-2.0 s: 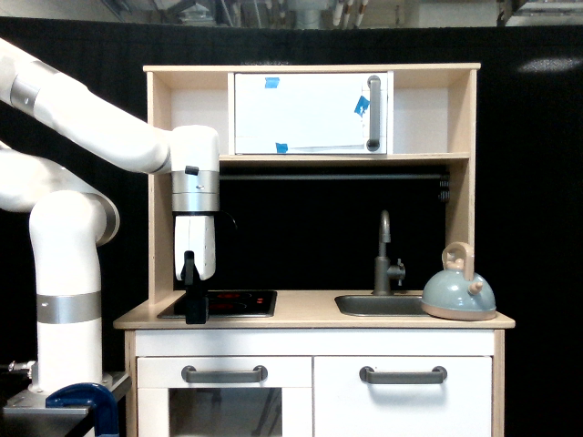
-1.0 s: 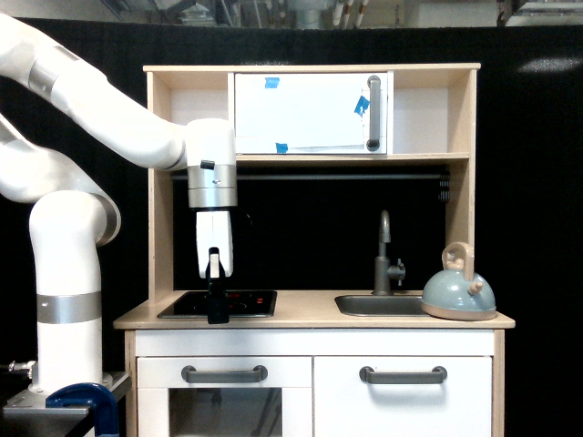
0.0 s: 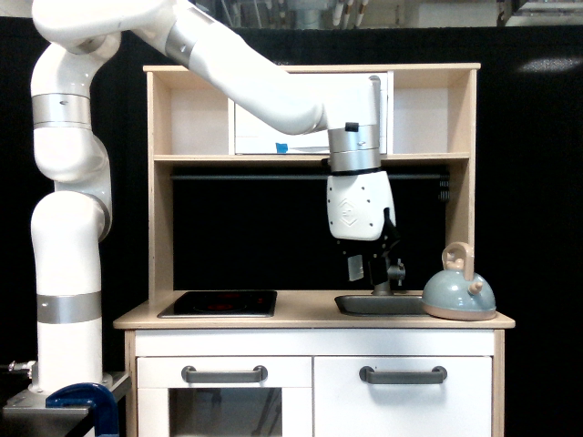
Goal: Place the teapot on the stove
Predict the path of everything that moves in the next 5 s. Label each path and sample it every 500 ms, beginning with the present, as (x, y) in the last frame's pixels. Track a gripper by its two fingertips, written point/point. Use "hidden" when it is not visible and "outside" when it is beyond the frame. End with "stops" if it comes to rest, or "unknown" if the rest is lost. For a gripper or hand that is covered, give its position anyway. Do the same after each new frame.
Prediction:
gripper: (344, 273)/(385, 279) (382, 266)/(435, 270) (406, 262)/(464, 268) (429, 257)/(487, 266) (437, 252)/(494, 262) (438, 249)/(495, 259) (440, 249)/(496, 258) (443, 247)/(496, 256) stops

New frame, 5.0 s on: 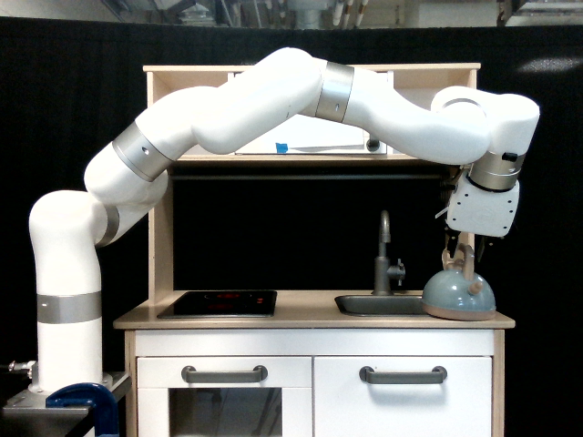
blue toy teapot: (458, 286) (461, 286) (455, 283) (449, 280) (428, 280) (378, 276) (314, 269) (259, 264) (222, 270) (215, 279) (222, 279)
gripper: (446, 246)/(495, 254) (464, 254)/(475, 256) (466, 257)/(466, 257) (457, 251)/(457, 251) (435, 251)/(435, 251) (383, 246)/(383, 246) (319, 241)/(319, 241) (263, 238)/(263, 238) (229, 244)/(229, 244) (220, 251)/(220, 251) (224, 254)/(224, 254)

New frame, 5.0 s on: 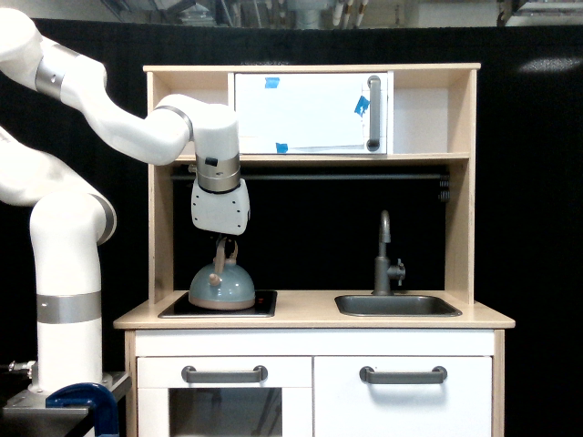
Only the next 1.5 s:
gripper: (224, 254)/(224, 254) (209, 249)/(242, 255) (201, 240)/(244, 247) (188, 219)/(233, 227)

